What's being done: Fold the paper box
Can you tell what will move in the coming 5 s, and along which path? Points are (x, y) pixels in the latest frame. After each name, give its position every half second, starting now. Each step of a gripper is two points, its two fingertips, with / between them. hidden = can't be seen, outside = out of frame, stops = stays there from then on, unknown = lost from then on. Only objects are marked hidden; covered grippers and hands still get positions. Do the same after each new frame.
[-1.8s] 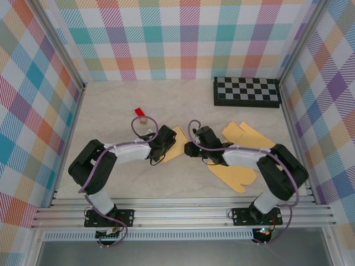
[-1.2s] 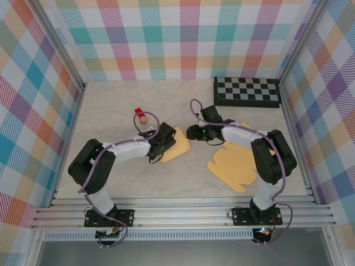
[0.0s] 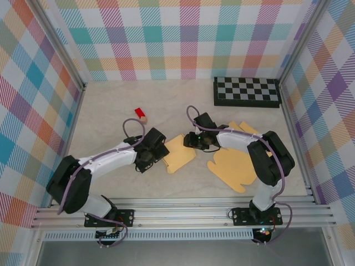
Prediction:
folded yellow paper box: (179, 154) (178, 157) (177, 159) (177, 161) (176, 161) (175, 159) (174, 154) (172, 151) stops
robot's left gripper: (147, 165)/(164, 154) (161, 168)/(176, 157) (164, 170)/(178, 158) (163, 172)/(175, 159) (162, 171)/(174, 158) (158, 166)/(168, 155) (158, 161)/(167, 150) (158, 160)/(167, 148) (157, 159)/(166, 148) (156, 158)/(165, 146) (152, 156)/(165, 146)
robot's right gripper: (186, 144)/(192, 145) (187, 150)/(193, 152) (188, 151)/(193, 153) (186, 153)/(191, 155) (186, 153)/(190, 155) (186, 155)/(190, 156) (186, 160)/(190, 160) (172, 167)/(173, 167) (165, 165)/(165, 166) (174, 156)/(180, 157) (189, 139)/(198, 139)

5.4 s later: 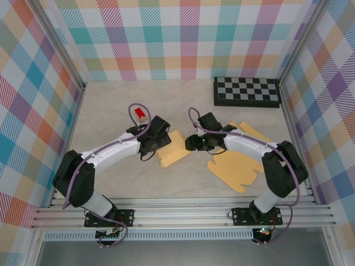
folded yellow paper box: (172, 148) (171, 148) (174, 159) (174, 160) (174, 160) (175, 160) (177, 159) (177, 158) (177, 157) stops
robot's left gripper: (147, 148)/(164, 140) (148, 138)/(164, 133) (146, 159)/(161, 150) (148, 153)/(164, 145) (155, 157)/(170, 150) (161, 153)/(176, 146) (163, 152)/(177, 146) (166, 150)/(180, 145) (168, 148)/(182, 143) stops
robot's right gripper: (187, 147)/(196, 146) (169, 169)/(180, 162) (178, 160)/(189, 154) (189, 158)/(201, 159) (181, 156)/(191, 157) (180, 153)/(189, 154) (197, 148)/(198, 148) (192, 151)/(192, 152) (192, 149)/(194, 149) (181, 162)/(188, 157) (187, 175)/(193, 167)

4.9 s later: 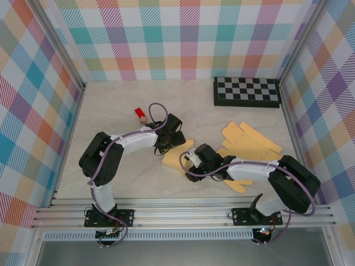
robot's right gripper: (187, 174)/(194, 166) (184, 175)/(190, 167) (182, 176)/(188, 168) (183, 172)/(186, 169) (180, 171)/(188, 163) (180, 171)/(188, 164) (182, 170)/(186, 166) (185, 169)/(186, 168) (181, 171)/(183, 169) (190, 152)/(192, 151) (196, 145)/(196, 145)

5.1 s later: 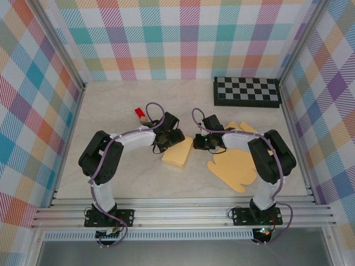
folded yellow paper box: (177, 152) (175, 149) (176, 149) (174, 148) (171, 148) (170, 148) (170, 147) (158, 144) (143, 140) (133, 139) (131, 139)
robot's left gripper: (167, 147)/(180, 140) (166, 144)/(178, 137) (166, 144)/(178, 137) (164, 144)/(176, 136) (160, 141)/(171, 133) (143, 136)/(157, 129) (150, 168)/(165, 158) (152, 154)/(163, 143) (125, 137)/(135, 127) (112, 122)/(124, 112) (144, 136)/(159, 131)
robot's right gripper: (194, 145)/(194, 145) (189, 144)/(189, 144) (191, 166)/(191, 166) (180, 165)/(180, 165) (172, 166)/(172, 166) (185, 142)/(188, 142) (178, 133)/(186, 129) (179, 143)/(185, 142) (157, 143)/(162, 144) (154, 139)/(161, 140) (236, 136)/(247, 141)

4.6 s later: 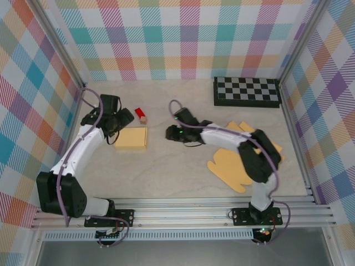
yellow die-cut box blank: (245, 156) (245, 156) (225, 159) (206, 163) (195, 165) (195, 165) (194, 162) (192, 155) (189, 147) stops
robot's left gripper: (116, 127)/(129, 118) (148, 136)/(163, 131) (152, 138)/(167, 135) (154, 141)/(170, 138) (154, 147)/(169, 145) (162, 150)/(176, 149) (172, 147)/(173, 147) (167, 126)/(168, 126) (165, 128)/(165, 128) (161, 126)/(162, 126) (162, 126)/(163, 126)
robot's right gripper: (168, 135)/(175, 136) (244, 141)/(255, 147) (235, 145)/(245, 152) (202, 152)/(211, 155) (189, 150)/(199, 150) (198, 128)/(207, 124) (193, 131)/(199, 125) (198, 124)/(202, 114) (200, 122)/(202, 112) (202, 125)/(202, 120) (203, 125)/(203, 121)

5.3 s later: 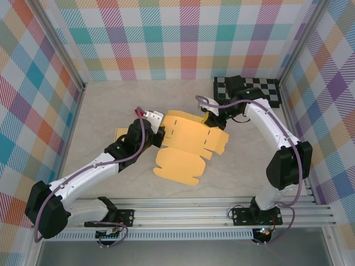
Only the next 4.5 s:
yellow die-cut box blank: (187, 145) (192, 155) (189, 150) (189, 149) (189, 149) (188, 151) (183, 156) (181, 157) (181, 156) (181, 154)
robot's left gripper: (162, 125)/(162, 125) (153, 107)/(165, 104) (165, 124)/(176, 118) (166, 123)/(177, 118) (169, 124)/(181, 120) (178, 127)/(182, 124) (177, 129)/(177, 128) (174, 130)/(175, 129) (167, 131)/(175, 128) (154, 152)/(164, 151)
robot's right gripper: (203, 123)/(203, 123) (204, 128)/(204, 128) (201, 126)/(201, 126) (200, 125)/(200, 125) (200, 125)/(200, 125) (201, 128)/(201, 128) (196, 138)/(198, 131) (194, 141)/(195, 135) (196, 133)/(196, 133) (195, 130)/(195, 130)

